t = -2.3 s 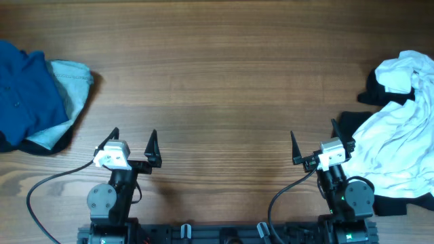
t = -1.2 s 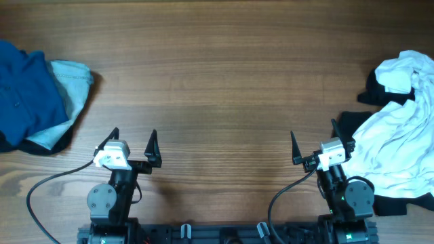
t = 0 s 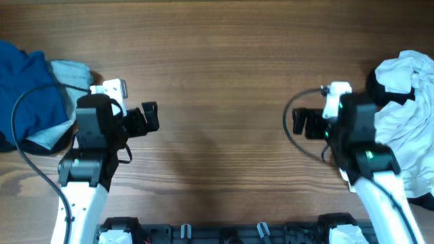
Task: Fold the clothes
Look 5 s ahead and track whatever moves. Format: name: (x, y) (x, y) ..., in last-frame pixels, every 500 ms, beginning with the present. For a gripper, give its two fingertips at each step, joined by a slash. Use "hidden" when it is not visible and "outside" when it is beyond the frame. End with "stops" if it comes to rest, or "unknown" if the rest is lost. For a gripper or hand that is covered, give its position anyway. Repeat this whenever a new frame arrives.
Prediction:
white t-shirt: (403, 136) (391, 128) (378, 121) (361, 114) (342, 109) (342, 109) (320, 104) (263, 92) (239, 87) (215, 84) (200, 83)
black shirt with white logo: (397, 148) (390, 147) (384, 146) (376, 146) (368, 148) (368, 148) (364, 148) (356, 150) (353, 150) (352, 149) (354, 147)
robot's left gripper: (121, 111)/(154, 106) (121, 111)/(154, 105) (121, 111)/(154, 105) (121, 110)/(154, 104) (137, 104)/(168, 100) (207, 100)/(230, 98) (179, 57)/(179, 57) (178, 116)/(197, 99) (240, 126)/(242, 125) (123, 111)/(123, 111) (132, 126)/(132, 126)
robot's right gripper: (295, 111)/(329, 112) (340, 144)/(351, 152) (359, 127)/(359, 127) (232, 112)/(232, 112) (216, 100)/(242, 90) (273, 105)/(305, 111) (316, 118)/(320, 120) (325, 122)/(332, 125) (325, 124)/(333, 127) (318, 124)/(318, 124) (307, 107)/(307, 107)

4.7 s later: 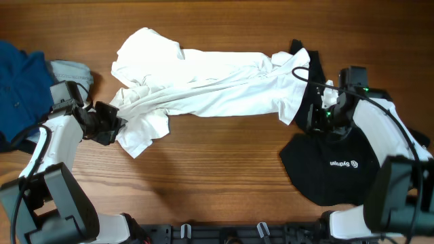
white t-shirt: (200, 83) (200, 83) (200, 83) (200, 83) (200, 83) (200, 83) (211, 83) (213, 69) (202, 34) (209, 17) (201, 76)
black shirt with white logo: (351, 148) (356, 146) (361, 144) stops
robot's left gripper: (126, 122)/(126, 122) (133, 130)/(133, 130) (129, 130)/(129, 130) (128, 129)/(128, 129) (128, 129)/(128, 129) (128, 129)/(128, 129) (97, 82)/(97, 82) (75, 62)/(75, 62) outside (92, 6)/(92, 6) (129, 121)/(129, 121)
robot's right gripper: (308, 126)/(308, 126) (348, 102)/(348, 102) (307, 109)/(318, 117) (275, 112)/(284, 122) (288, 109)/(295, 116) (298, 112)/(298, 112) (351, 74)/(351, 74) (365, 55)/(365, 55) outside (355, 9)/(355, 10) (332, 102)/(333, 102)

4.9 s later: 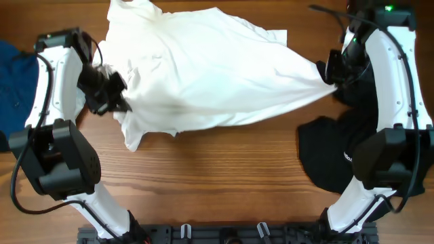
white t-shirt: (202, 73) (195, 88) (192, 83) (190, 79) (194, 97) (195, 97) (193, 89) stops
robot's left gripper: (130, 111)/(130, 111) (113, 145)/(113, 145) (107, 118)/(107, 118) (111, 118)/(111, 118) (107, 141)/(107, 141) (105, 131)/(105, 131) (112, 107)/(112, 107) (110, 105)/(116, 100) (107, 114)/(124, 97) stops
robot's right gripper: (336, 87)/(337, 87) (312, 149)/(312, 149) (299, 122)/(299, 122) (292, 120)/(293, 120) (323, 138)/(323, 138) (321, 122)/(321, 122) (310, 99)/(310, 99) (306, 96)/(313, 99) (323, 114)/(325, 115) (352, 133)/(352, 133) (309, 75)/(317, 78)

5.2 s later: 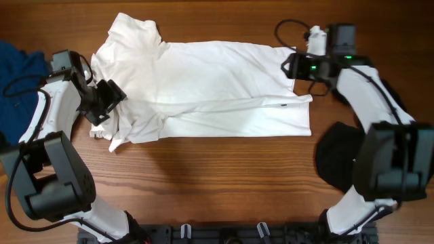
robot's left gripper: (110, 115)/(126, 99) (110, 126)/(129, 110) (115, 134)/(135, 120) (108, 141)/(124, 129) (105, 140)/(117, 131) (101, 136)/(101, 136) (99, 135)/(99, 135) (95, 136)/(95, 136) (71, 142)/(78, 136) (66, 133)/(81, 118) (122, 121)/(136, 111)
robot's right gripper: (284, 67)/(301, 68) (294, 80)/(316, 84) (298, 100)/(321, 105) (298, 101)/(322, 106) (298, 100)/(322, 106) (295, 98)/(316, 103) (253, 119)/(260, 118) (274, 119)/(282, 119) (280, 119)/(287, 119) (290, 119)/(298, 120) (293, 119)/(303, 121)

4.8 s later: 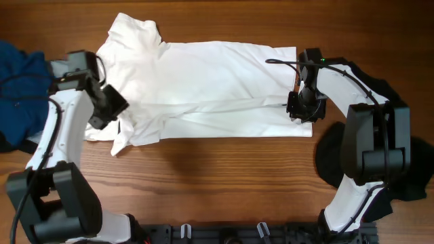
robot's left gripper: (109, 120)/(122, 108) (139, 121)/(152, 114) (130, 77)/(152, 70) (132, 91)/(153, 84) (133, 91)/(154, 85) (134, 92)/(154, 85) (133, 95)/(154, 88) (111, 54)/(135, 45) (102, 38)/(121, 31) (110, 36)/(122, 32) (130, 48)/(130, 48)
robot's right gripper: (294, 119)/(302, 121) (294, 119)/(303, 121) (291, 55)/(315, 59) (287, 102)/(303, 106) (288, 64)/(298, 66) (280, 66)/(288, 67) (293, 43)/(305, 46) (286, 60)/(313, 66) (284, 64)/(311, 71) (284, 65)/(311, 72) (281, 32)/(306, 37)

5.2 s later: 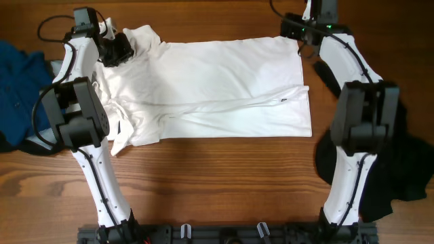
white t-shirt: (195, 89) (195, 89) (195, 89) (195, 89) (197, 96) (198, 102) (199, 109) (201, 114) (201, 118) stops
robot's left gripper: (135, 54)/(135, 54) (137, 55)/(137, 55) (137, 57)/(137, 57) (137, 57)/(138, 57) (138, 58)/(138, 58) (118, 51)/(118, 51) (101, 80)/(101, 80) (95, 104)/(95, 104) (88, 118)/(91, 116) (86, 110)/(94, 105) (106, 97)/(117, 92)
robot's right gripper: (283, 24)/(307, 29) (291, 35)/(295, 37) (285, 33)/(300, 37) (279, 34)/(293, 38) (294, 40)/(294, 40) (312, 42)/(312, 42) (320, 73)/(321, 73) (325, 91)/(325, 91) (319, 98)/(326, 99) (309, 99)/(320, 100) (304, 98)/(316, 101)

